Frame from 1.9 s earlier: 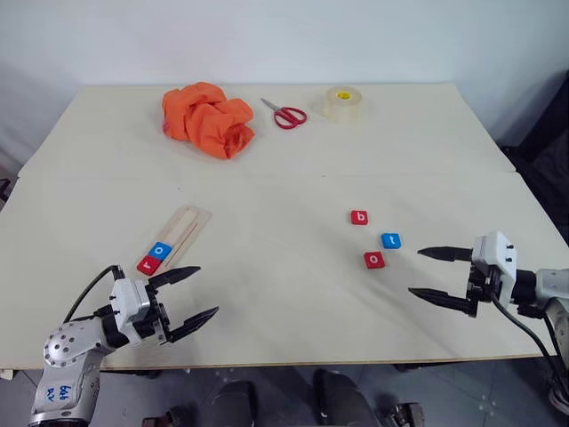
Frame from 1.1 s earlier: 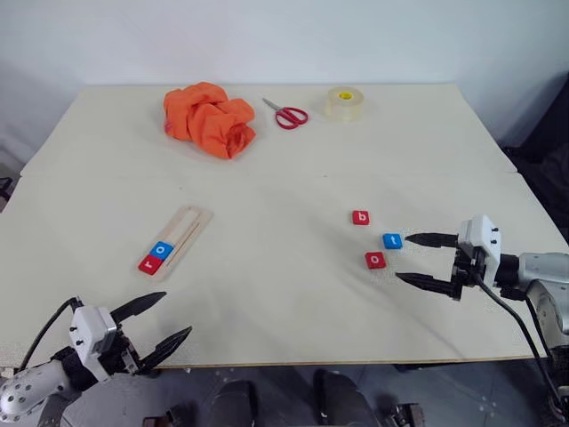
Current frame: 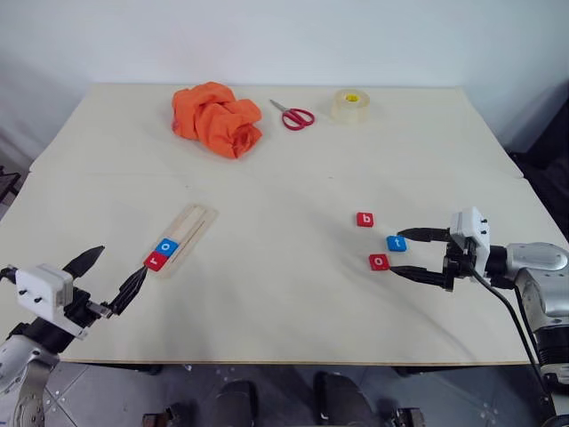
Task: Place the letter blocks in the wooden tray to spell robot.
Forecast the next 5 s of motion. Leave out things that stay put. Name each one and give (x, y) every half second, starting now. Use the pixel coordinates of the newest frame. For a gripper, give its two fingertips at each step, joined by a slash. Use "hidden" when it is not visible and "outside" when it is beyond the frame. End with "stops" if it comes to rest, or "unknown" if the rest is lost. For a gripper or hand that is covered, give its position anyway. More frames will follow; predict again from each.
wooden tray: (181, 240) (180, 241) (179, 241) (193, 243) (246, 252) (293, 271) (304, 285) (305, 286) (304, 286) stops
red letter r block: (156, 261) (154, 261) (153, 261) (165, 262) (212, 262) (256, 272) (268, 280) (270, 280) (268, 280) (265, 280) (263, 281)
blue letter o block: (166, 247) (165, 247) (164, 247) (179, 248) (228, 254) (274, 269) (287, 280) (289, 281) (287, 281) (284, 281) (282, 282)
left gripper: (104, 246)/(147, 266) (124, 247)/(160, 263) (143, 247)/(173, 261) (166, 247)/(192, 262) (220, 246)/(234, 273) (269, 256)/(273, 291) (279, 262)/(280, 301) (245, 256)/(246, 297) (235, 259)/(235, 303) (239, 261)/(238, 306) (242, 265)/(242, 310)
right gripper: (397, 233)/(389, 268) (396, 235)/(387, 270) (395, 238)/(386, 272) (398, 237)/(389, 272) (406, 243)/(395, 278) (413, 254)/(402, 290) (416, 254)/(402, 290) (418, 255)/(390, 277) (411, 255)/(378, 271) (390, 218)/(356, 233) (357, 207)/(329, 222)

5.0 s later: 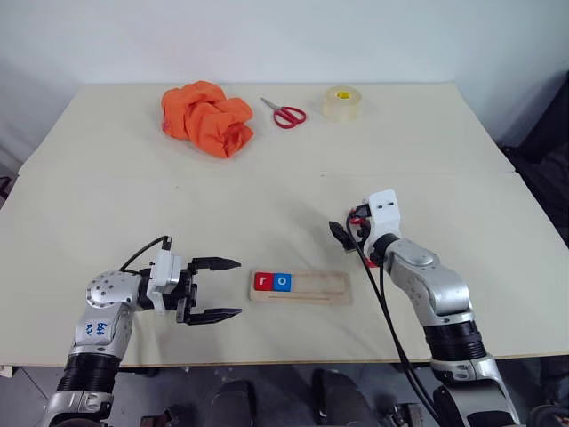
red letter b block: (357, 217) (356, 217) (371, 234) (386, 251) (397, 269) (393, 277) (391, 278) (389, 276) (355, 268) (309, 279) (304, 280)
left gripper: (242, 265)/(242, 310) (240, 265)/(244, 310) (236, 264)/(238, 310) (232, 263)/(232, 309) (228, 259)/(229, 304) (230, 254)/(231, 298) (235, 259)/(235, 303) (235, 266)/(235, 312) (232, 265)/(233, 310) (228, 270)/(230, 315) (228, 270)/(232, 317)
right gripper: (357, 207)/(329, 222) (357, 206)/(334, 214) (375, 224)/(356, 234) (393, 243)/(377, 253) (401, 258)/(387, 270) (404, 267)/(375, 278) (399, 261)/(381, 290) (392, 265)/(385, 286) (357, 258)/(352, 278) (311, 268)/(306, 288) (308, 269)/(303, 289)

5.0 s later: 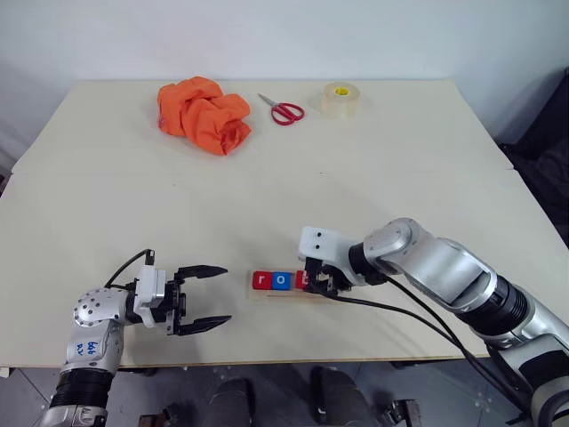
left gripper: (228, 270)/(232, 317) (228, 268)/(233, 314) (228, 264)/(233, 310) (228, 261)/(233, 306) (226, 263)/(231, 308) (226, 257)/(231, 302) (230, 255)/(234, 298) (230, 253)/(233, 297) (230, 256)/(233, 300) (231, 262)/(234, 306) (229, 262)/(232, 308)
right gripper: (308, 269)/(303, 289) (304, 265)/(298, 297) (300, 261)/(294, 295) (292, 264)/(289, 272) (293, 266)/(292, 270) (308, 258)/(307, 272) (366, 253)/(352, 288) (424, 261)/(396, 286) (408, 260)/(377, 278) (388, 252)/(353, 263) (390, 252)/(365, 262)

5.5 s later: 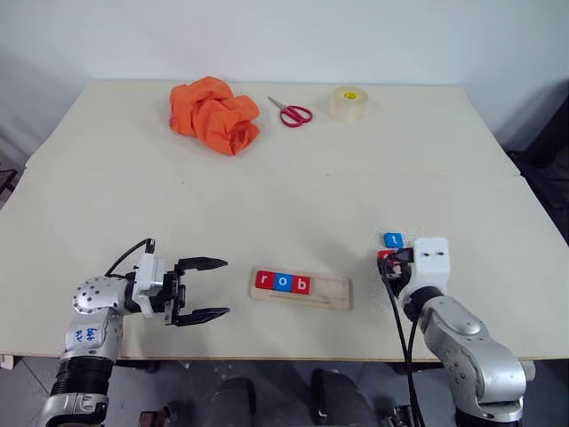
red letter o block: (387, 258) (387, 276) (382, 282) (383, 283) (364, 282) (340, 281) (317, 280) (316, 283) stops
left gripper: (228, 263)/(229, 310) (234, 263)/(235, 308) (238, 261)/(240, 306) (235, 265)/(242, 309) (233, 268)/(238, 313) (230, 271)/(234, 316) (228, 273)/(229, 318) (228, 272)/(231, 319) (228, 271)/(231, 318) (229, 269)/(233, 315) (229, 266)/(234, 311)
right gripper: (393, 252)/(378, 261) (395, 270)/(379, 278) (397, 263)/(371, 289) (387, 263)/(377, 299) (365, 265)/(360, 298) (342, 267)/(336, 294) (318, 269)/(313, 290) (318, 271)/(313, 293) (318, 274)/(314, 297) (323, 265)/(322, 294) (330, 275)/(328, 282)

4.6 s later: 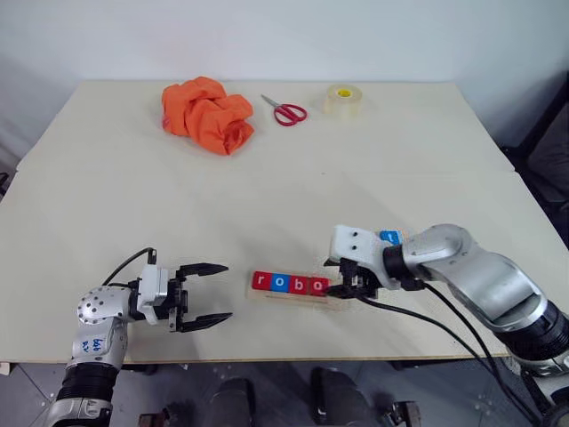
blue letter t block: (389, 238) (387, 237) (385, 237) (389, 238) (389, 238) (391, 238) (393, 240) (393, 240) (392, 242) (393, 258) (392, 278)
left gripper: (229, 269)/(233, 314) (229, 265)/(234, 311) (229, 268)/(233, 313) (229, 265)/(234, 310) (230, 264)/(235, 309) (233, 254)/(236, 298) (234, 260)/(237, 304) (225, 259)/(229, 304) (226, 257)/(231, 301) (228, 252)/(233, 296) (231, 252)/(234, 296)
right gripper: (324, 264)/(324, 292) (330, 277)/(328, 280) (320, 279)/(319, 283) (333, 269)/(332, 272) (400, 253)/(380, 283) (449, 255)/(416, 278) (412, 228)/(379, 236) (397, 236)/(370, 241) (398, 237)/(381, 245) (399, 254)/(379, 259) (398, 275)/(370, 275)

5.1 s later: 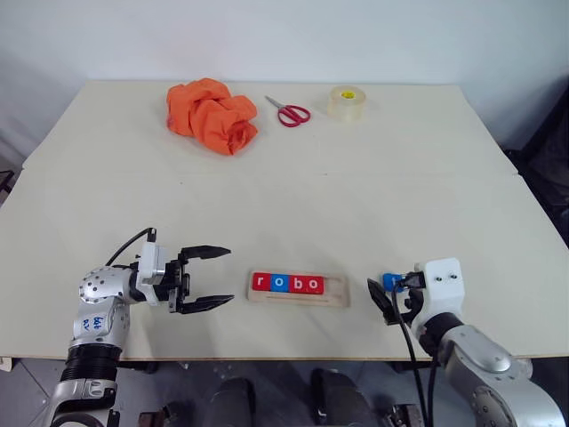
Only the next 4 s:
blue letter t block: (392, 282) (388, 276) (382, 269) (377, 262) (342, 277) (335, 284) (335, 286) (335, 285) (329, 285)
left gripper: (231, 252)/(235, 296) (232, 254)/(235, 299) (231, 257)/(235, 303) (230, 260)/(236, 306) (232, 259)/(237, 305) (231, 260)/(238, 307) (230, 258)/(238, 303) (220, 252)/(233, 292) (187, 254)/(202, 296)
right gripper: (398, 279)/(368, 278) (398, 264)/(369, 278) (388, 259)/(371, 276) (378, 254)/(373, 273) (341, 266)/(339, 287) (334, 272)/(333, 296) (330, 266)/(332, 300) (336, 254)/(337, 296) (387, 245)/(390, 286)

